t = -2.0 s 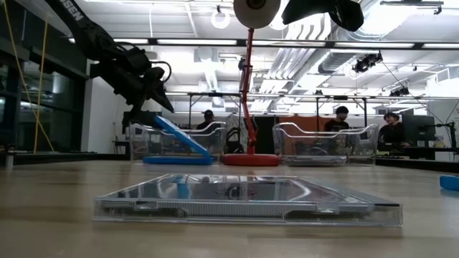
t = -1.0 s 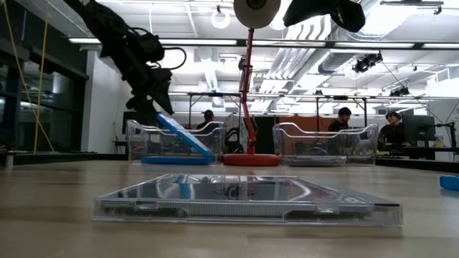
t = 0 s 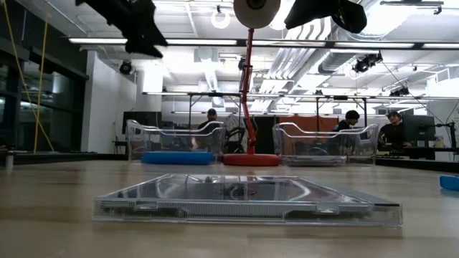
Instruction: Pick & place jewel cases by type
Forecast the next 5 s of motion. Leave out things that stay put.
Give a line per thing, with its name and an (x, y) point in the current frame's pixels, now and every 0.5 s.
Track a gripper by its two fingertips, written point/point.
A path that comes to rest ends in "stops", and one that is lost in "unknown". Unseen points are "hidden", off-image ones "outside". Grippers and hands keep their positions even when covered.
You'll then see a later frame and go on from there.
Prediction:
clear CD jewel case: (244, 199) (244, 199) (244, 199) (244, 199) (244, 199) (244, 199) (244, 199) (244, 199) (244, 199) (244, 199) (232, 198)
robot's left gripper: (163, 59)/(168, 48) (151, 32)/(150, 10) (143, 41)/(142, 2) (80, 88)/(90, 35) (59, 136)/(70, 63) (102, 172)/(138, 103) (84, 195)/(131, 138) (96, 213)/(147, 160) (106, 219)/(155, 169) (111, 223)/(159, 173) (118, 222)/(165, 173)
robot's right gripper: (286, 24)/(287, 25) (317, 43)/(317, 44) (370, 53)/(371, 54) (400, 94)/(401, 95) (386, 99)/(388, 100) (392, 146)/(394, 147) (378, 141)/(380, 143) (357, 129)/(375, 143) (333, 169)/(373, 198) (324, 184)/(368, 224) (298, 181)/(338, 220)

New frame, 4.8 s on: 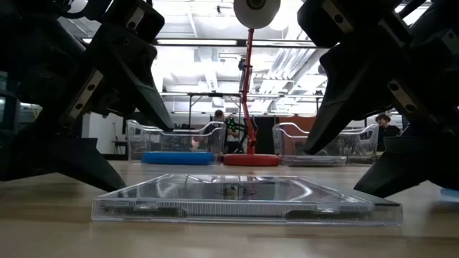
clear CD jewel case: (244, 199) (219, 197) (209, 196) (201, 164) (192, 133) (206, 134) (220, 144) (214, 143) (235, 129) (263, 113) (290, 97)
robot's left gripper: (115, 223)/(162, 174) (120, 221)/(165, 173) (121, 222)/(166, 175) (125, 221)/(168, 173) (125, 220)/(168, 174) (128, 220)/(170, 173) (128, 219)/(170, 173) (128, 219)/(170, 173) (125, 220)/(153, 179) (126, 196)/(132, 164) (110, 167)/(95, 133)
robot's right gripper: (307, 182)/(349, 223) (271, 160)/(306, 201) (261, 149)/(293, 190) (252, 132)/(282, 176) (241, 46)/(264, 95) (226, 46)/(246, 91) (238, 82)/(261, 122) (252, 102)/(260, 116) (262, 103)/(266, 109) (287, 90)/(289, 94) (316, 43)/(317, 47)

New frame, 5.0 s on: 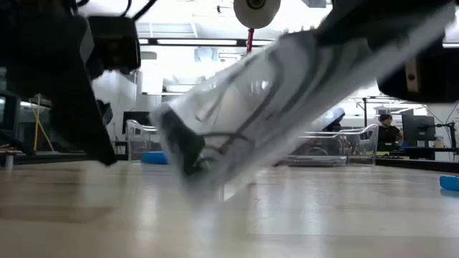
clear CD jewel case: (290, 97) (229, 1) hidden hidden hidden hidden hidden hidden hidden hidden hidden
robot's left gripper: (110, 167)/(95, 133) (142, 120)/(131, 74) (153, 113)/(151, 68) (155, 112)/(154, 68) (155, 112)/(154, 67) (154, 112)/(153, 67) (155, 112)/(153, 66) (154, 112)/(153, 67) (154, 112)/(153, 67) (151, 126)/(150, 85) (150, 132)/(149, 93)
robot's right gripper: (316, 43)/(317, 47) outside outside outside outside outside outside outside outside outside outside

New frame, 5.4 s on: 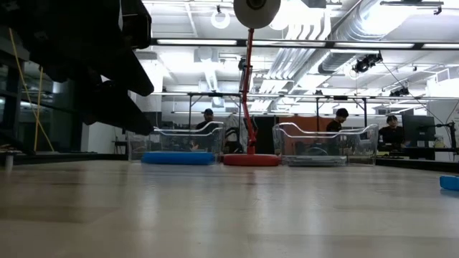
blue plastic disc case: (178, 155) (178, 155) (178, 155) (178, 155) (178, 155) (178, 155) (178, 155) (177, 155) (176, 155) (171, 155) (166, 155)
clear CD jewel case: hidden (336, 14) (355, 76) (331, 73) (325, 92) (315, 115) (303, 129) (297, 130) (296, 131) (296, 137) (296, 145)
clear plastic bin: (176, 143) (176, 143) (176, 143) (176, 143) (176, 143) (176, 143) (176, 143) (176, 143) (174, 143) (169, 143) (163, 143)
clear plastic bin: (326, 145) (326, 145) (326, 145) (326, 145) (326, 145) (326, 145) (326, 145) (325, 145) (324, 145) (320, 145) (315, 144)
red desk lamp: (251, 83) (251, 83) (251, 83) (251, 83) (251, 83) (251, 83) (251, 83) (250, 83) (247, 83) (243, 83) (238, 83)
robot's left gripper: (150, 132)/(149, 93) (150, 132)/(149, 93) (150, 133)/(147, 96) (149, 133)/(142, 96) (146, 134)/(134, 98) (143, 135)/(128, 98) stops
robot's right gripper: outside outside (363, 56)/(364, 56) (339, 51)/(340, 51) (331, 71)/(332, 71) (322, 97)/(323, 97) (303, 111)/(304, 111) (301, 108)/(302, 108) (301, 114)/(303, 115) (304, 127)/(309, 130) (305, 121)/(314, 126)

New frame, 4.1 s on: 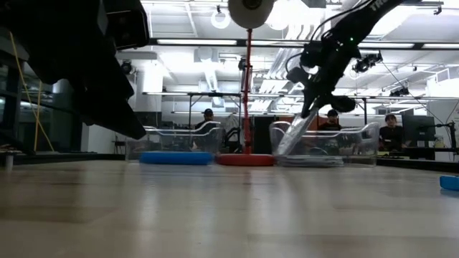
blue plastic disc case: (176, 155) (170, 155) (165, 155) (161, 155) stops
clear CD jewel case: (296, 131) (296, 139) (296, 147) (296, 153) stops
clear plastic bin: (174, 143) (168, 143) (162, 143) (158, 143) stops
clear plastic bin: (324, 145) (319, 145) (314, 144) (311, 144) stops
red desk lamp: (247, 83) (242, 83) (238, 83) (234, 83) stops
robot's left gripper: (141, 136)/(127, 97) (141, 136)/(128, 97) (141, 136)/(128, 97) (141, 136)/(128, 97) (142, 135)/(129, 94) (143, 135)/(131, 95) (144, 134)/(133, 96) (144, 134)/(133, 96) (151, 127)/(141, 85) (174, 97)/(169, 41) (173, 98)/(167, 42)
robot's right gripper: (302, 120)/(303, 120) (304, 127)/(310, 130) (308, 119)/(318, 123) (320, 90)/(329, 96) (334, 34)/(340, 45) outside/(362, 11) (439, 14)/(438, 19) outside outside outside outside

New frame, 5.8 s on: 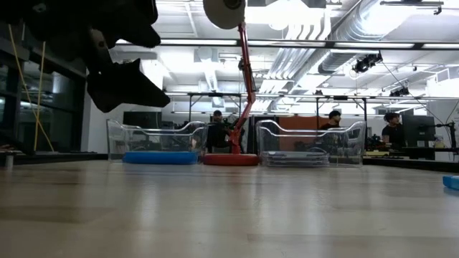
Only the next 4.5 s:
blue plastic disc case: (455, 183) (452, 185) (432, 184) (412, 184) (396, 183) (396, 183) (396, 183) (396, 183) (396, 183) (387, 183)
robot's left gripper: (166, 102)/(155, 43) (162, 111)/(153, 60) (181, 115)/(187, 78) (178, 132)/(183, 98) (210, 143)/(225, 97) (263, 161)/(290, 112) (296, 184)/(332, 138) (290, 189)/(328, 147) stops
robot's right gripper: outside outside outside (389, 149)/(389, 150) outside outside outside outside outside (452, 191)/outside

